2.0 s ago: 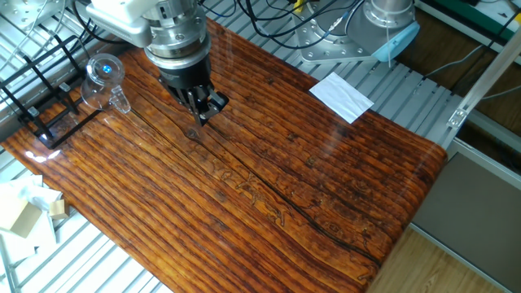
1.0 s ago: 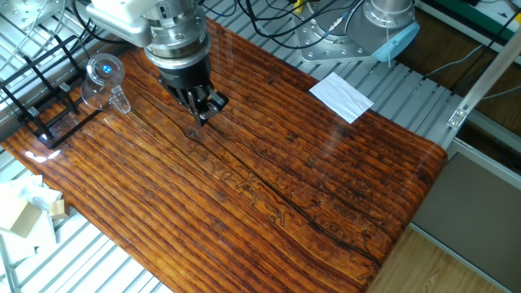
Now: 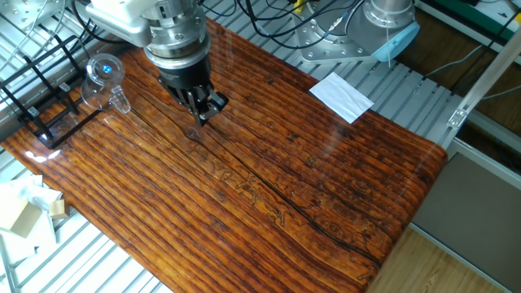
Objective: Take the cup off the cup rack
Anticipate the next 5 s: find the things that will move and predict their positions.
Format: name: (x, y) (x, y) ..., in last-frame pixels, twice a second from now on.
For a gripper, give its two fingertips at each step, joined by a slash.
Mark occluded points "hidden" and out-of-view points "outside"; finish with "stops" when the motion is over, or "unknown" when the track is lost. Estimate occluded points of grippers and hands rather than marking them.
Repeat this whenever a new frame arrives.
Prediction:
gripper: (202, 119)/(201, 119) (201, 117)/(200, 117) (192, 105)/(191, 105) (168, 105)/(167, 105) (127, 119)/(126, 119) (135, 111)/(134, 111) (117, 93)/(116, 93) (109, 88)/(108, 88) stops

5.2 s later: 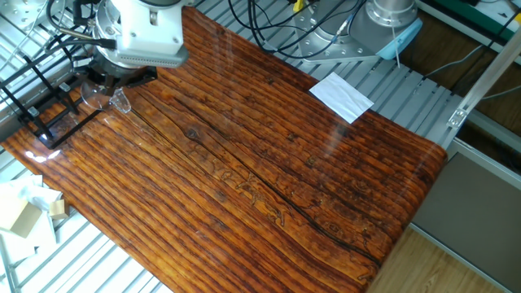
gripper: (108, 89)/(108, 89) (103, 86)/(103, 86) (103, 86)/(102, 86) (102, 85)/(101, 85) (103, 84)/(102, 84) (104, 85)/(103, 85) (101, 87)/(100, 87) stops

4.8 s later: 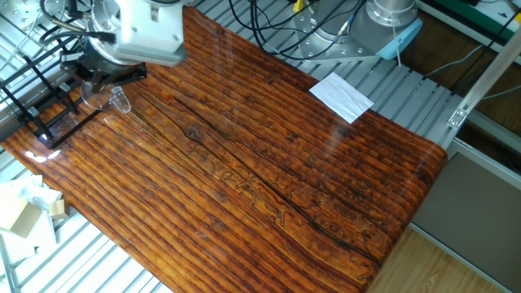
gripper: (94, 86)/(94, 86) (112, 80)/(111, 79) (117, 77)/(117, 77) (118, 73)/(118, 73) (118, 69)/(117, 69) (116, 62)/(116, 62) (128, 66)/(128, 66) (129, 74)/(129, 74) (127, 83)/(126, 83) (125, 85)/(124, 85) (127, 89)/(126, 89)

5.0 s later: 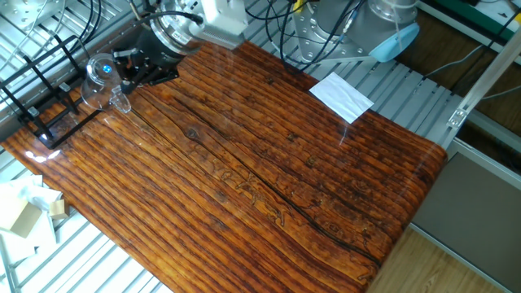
gripper: (126, 88)/(126, 88) (138, 89)/(125, 88) (151, 85)/(122, 86) (158, 81)/(131, 86) (165, 78)/(133, 86) (170, 75)/(137, 83) (171, 74)/(137, 81) (171, 75)/(137, 82) (163, 74)/(128, 81) (150, 65)/(116, 73) (136, 51)/(105, 60)

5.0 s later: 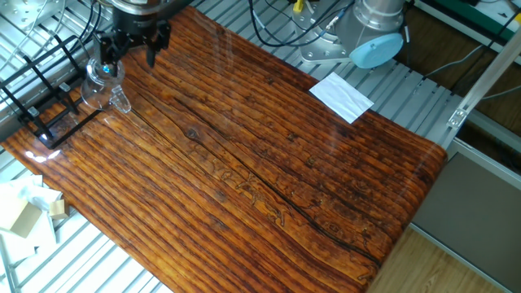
gripper: (149, 64)/(115, 72) (136, 50)/(104, 60) (130, 49)/(103, 59) (131, 52)/(100, 63) (134, 55)/(102, 67) (133, 55)/(99, 65) (134, 57)/(100, 67) (130, 60)/(96, 71) (126, 60)/(93, 72) (124, 61)/(91, 74) (121, 62)/(91, 74)

